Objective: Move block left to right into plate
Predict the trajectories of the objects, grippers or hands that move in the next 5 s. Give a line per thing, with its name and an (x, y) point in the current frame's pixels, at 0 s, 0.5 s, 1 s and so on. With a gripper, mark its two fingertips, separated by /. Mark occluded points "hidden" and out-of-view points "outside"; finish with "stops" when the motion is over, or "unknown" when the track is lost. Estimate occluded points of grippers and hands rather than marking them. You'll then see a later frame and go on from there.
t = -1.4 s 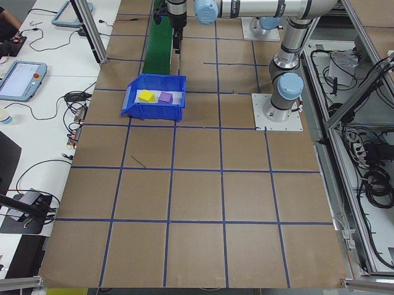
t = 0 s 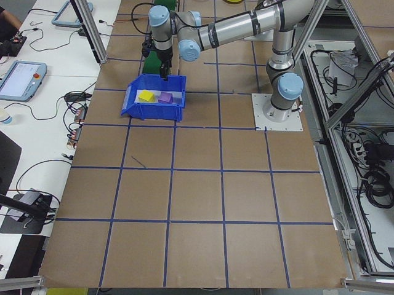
purple block: (166, 98) (166, 98) (166, 98) (166, 98) (168, 98) (168, 98) (167, 96) (165, 91) (163, 86) (160, 66) (158, 56)
robot's left gripper: (166, 80)/(170, 68) (163, 91)/(168, 78) (161, 98)/(166, 86) (164, 103)/(169, 91) (163, 104)/(169, 92) (161, 102)/(166, 90) (161, 102)/(167, 90) (167, 101)/(168, 98) (164, 97)/(165, 94) (157, 68)/(159, 64) (157, 55)/(158, 52)

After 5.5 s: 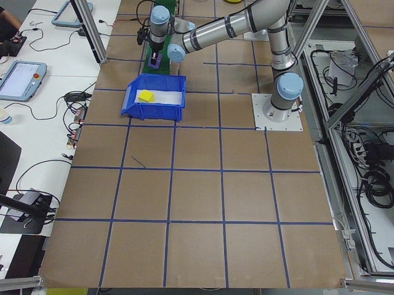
purple block: (155, 60) (154, 59) (153, 57) (154, 53) (154, 49) (155, 46) (155, 42) hidden hidden hidden hidden
yellow block: (147, 96) (147, 96) (147, 96) (147, 96) (146, 96) (146, 96) (146, 96) (150, 79) (154, 60) (155, 54) (155, 54)
robot's left gripper: (153, 67)/(156, 54) (150, 63)/(153, 51) (148, 74)/(149, 61) (146, 92)/(148, 78) (144, 100)/(148, 87) (145, 103)/(148, 94) (145, 100)/(147, 96) (142, 68)/(144, 65) (155, 55)/(156, 50) (154, 66)/(157, 53) (152, 55)/(156, 43)

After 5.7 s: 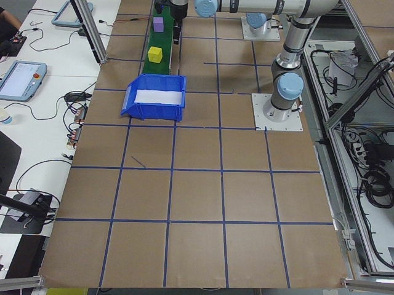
purple block: (158, 25) (159, 21) (159, 18) (160, 15) (160, 12) (161, 9) (161, 6) hidden hidden hidden hidden
yellow block: (155, 55) (156, 51) (156, 46) (157, 43) (157, 39) (158, 36) (158, 33) (159, 29) (159, 26) (160, 23) (160, 20)
robot's left gripper: (178, 45)/(180, 33) (182, 49)/(183, 36) (182, 50)/(183, 38) stops
robot's right gripper: outside outside (159, 0)/outside (160, 3)/(160, 2) (160, 7)/(160, 5) (160, 11)/(160, 8) (161, 15)/(161, 13) (164, 9)/(164, 7) outside outside outside

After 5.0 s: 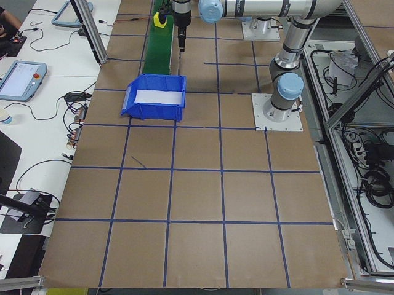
yellow block: (160, 20) (160, 16) (161, 13) (161, 10) (162, 7) (162, 4) (163, 2) hidden hidden hidden hidden
robot's right gripper: outside outside outside outside (156, 2)/(160, 1) (155, 7)/(159, 6) (161, 11)/(162, 10) outside outside outside outside

